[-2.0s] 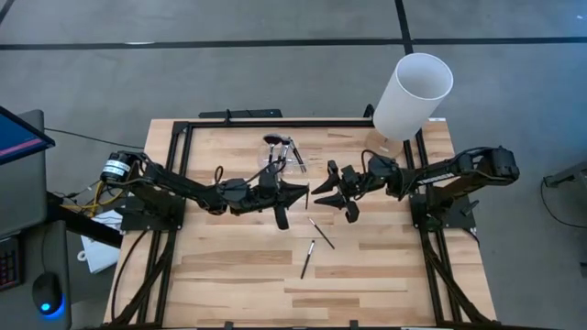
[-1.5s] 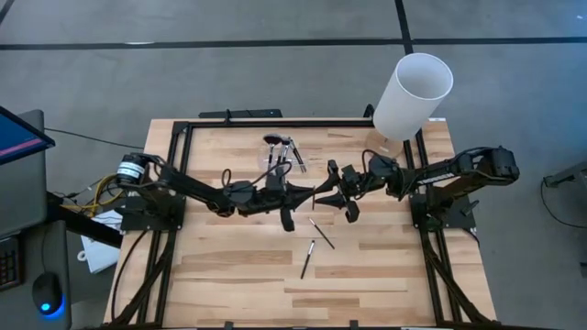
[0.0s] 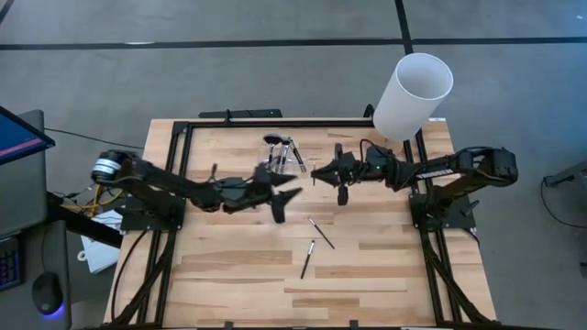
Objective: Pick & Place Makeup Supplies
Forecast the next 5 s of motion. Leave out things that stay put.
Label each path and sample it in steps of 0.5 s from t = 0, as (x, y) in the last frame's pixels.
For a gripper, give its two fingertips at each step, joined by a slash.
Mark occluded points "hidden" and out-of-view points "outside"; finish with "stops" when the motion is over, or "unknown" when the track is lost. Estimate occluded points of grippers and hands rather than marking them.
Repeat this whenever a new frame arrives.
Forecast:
thin black makeup brush: (315, 174) (296, 153) (293, 148) (296, 150) stops
robot's left gripper: (299, 178)/(303, 189) (270, 181)/(276, 188) (271, 188)/(275, 193) (271, 188)/(275, 193) (271, 188)/(275, 193) (271, 188)/(275, 193) (281, 185)/(283, 191) (279, 178)/(279, 185) (271, 188)/(270, 195) (257, 200)/(254, 208) (256, 206)/(252, 214)
robot's right gripper: (311, 175)/(311, 175) (297, 153)/(297, 153) (292, 148)/(292, 148) (294, 153)/(294, 151) (294, 153)/(295, 150) (305, 172)/(306, 170) (316, 209)/(317, 207) (314, 221)/(316, 218) (313, 226)/(315, 222) (315, 226)/(317, 222) (319, 228)/(322, 224)

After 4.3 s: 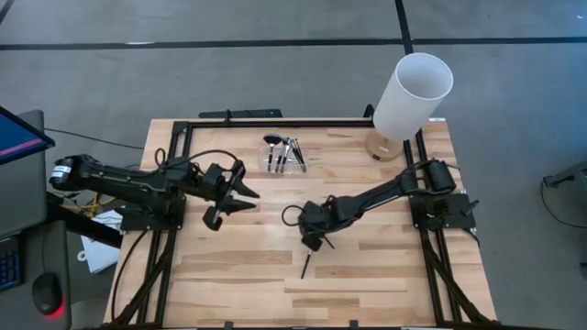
slim silver-tipped makeup brush: (321, 233) (323, 232) (325, 232) (327, 231) (328, 230) hidden hidden hidden hidden (290, 143) (293, 145)
robot's left gripper: (259, 197)/(256, 205) (257, 202)/(253, 210) (254, 214)/(249, 222) (254, 219)/(250, 227) (253, 224)/(249, 232) (252, 226)/(249, 234) (252, 226)/(249, 234) (253, 227)/(249, 235) (246, 218)/(242, 226) (245, 202)/(243, 210) (246, 199)/(244, 207)
robot's right gripper: (315, 227)/(317, 222) (318, 227)/(320, 223) (320, 228)/(322, 225) (323, 228)/(323, 226) (323, 227)/(323, 227) (317, 220)/(317, 220) (295, 198)/(295, 198) (279, 160)/(279, 160) (285, 136)/(286, 136) (291, 138)/(291, 138) (292, 141)/(293, 140)

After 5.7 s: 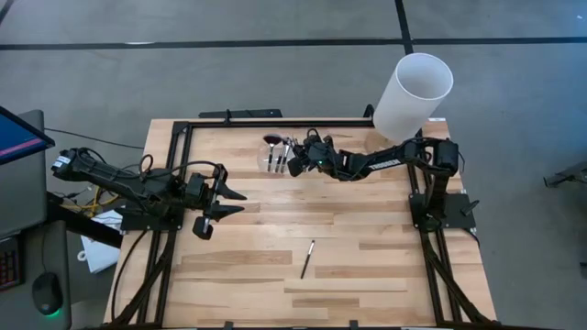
robot's left gripper: (246, 199)/(244, 207) (246, 199)/(244, 207) (246, 199)/(244, 207) (247, 197)/(245, 206) (247, 197)/(245, 206) (249, 199)/(246, 207) (265, 208)/(264, 216) (301, 225)/(301, 232) (318, 236)/(320, 243) (324, 241)/(327, 247) (318, 235)/(322, 240)
robot's right gripper: (296, 147)/(296, 147) (297, 149)/(298, 148) (293, 148)/(294, 148) (288, 151)/(288, 151) (291, 166)/(291, 166) (307, 207)/(307, 207) (319, 235)/(319, 234) (341, 229)/(341, 228) (351, 216)/(351, 215) stops

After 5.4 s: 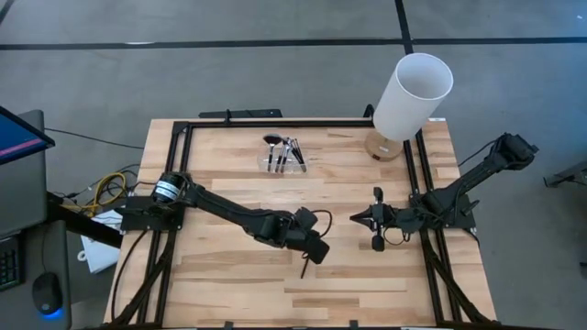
black and silver eyeshadow brush: (307, 259) (307, 259) (307, 259) (307, 259) (307, 259) (307, 259) (307, 259) (306, 259) (300, 256) (293, 252) hidden
robot's left gripper: (312, 235)/(317, 238) (309, 246)/(313, 250) (305, 242)/(312, 248) (310, 250)/(316, 254) (306, 249)/(312, 253) (303, 246)/(308, 250) (308, 250)/(313, 254) (307, 252)/(312, 255) (298, 248)/(300, 250) (288, 238)/(289, 239) (283, 199)/(284, 200)

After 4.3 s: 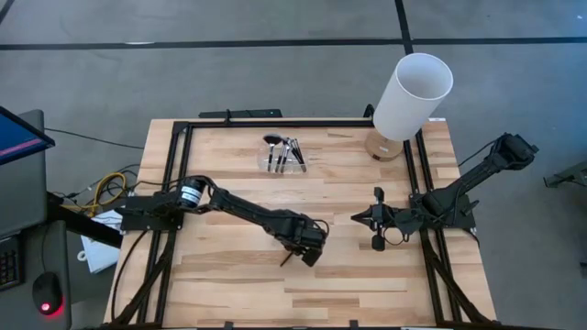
black and silver eyeshadow brush: (293, 252) hidden hidden hidden (271, 140) hidden hidden (282, 151) (282, 151) hidden hidden
robot's left gripper: (294, 245)/(295, 246) (289, 220)/(290, 220) (280, 166)/(281, 166) (276, 143)/(277, 144) (282, 144)/(283, 144) (281, 145)/(282, 145) (279, 150)/(280, 150) (278, 153)/(280, 153) (279, 153)/(280, 153) (282, 155)/(283, 155) (287, 154)/(288, 155)
robot's right gripper: (351, 219)/(351, 218) (352, 219)/(352, 218) (352, 218)/(352, 218) (351, 217)/(351, 216) (348, 205)/(348, 205) stops

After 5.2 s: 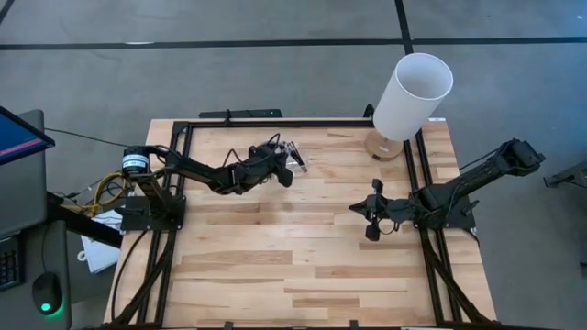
robot's left gripper: (287, 154)/(288, 155) (290, 146)/(291, 146) (290, 145)/(291, 145) (284, 151)/(286, 151) (281, 155)/(284, 156) (284, 160)/(290, 164) (277, 192)/(280, 194) (272, 179)/(274, 181) (270, 173)/(272, 174) (269, 170)/(271, 171) (272, 177)/(274, 178)

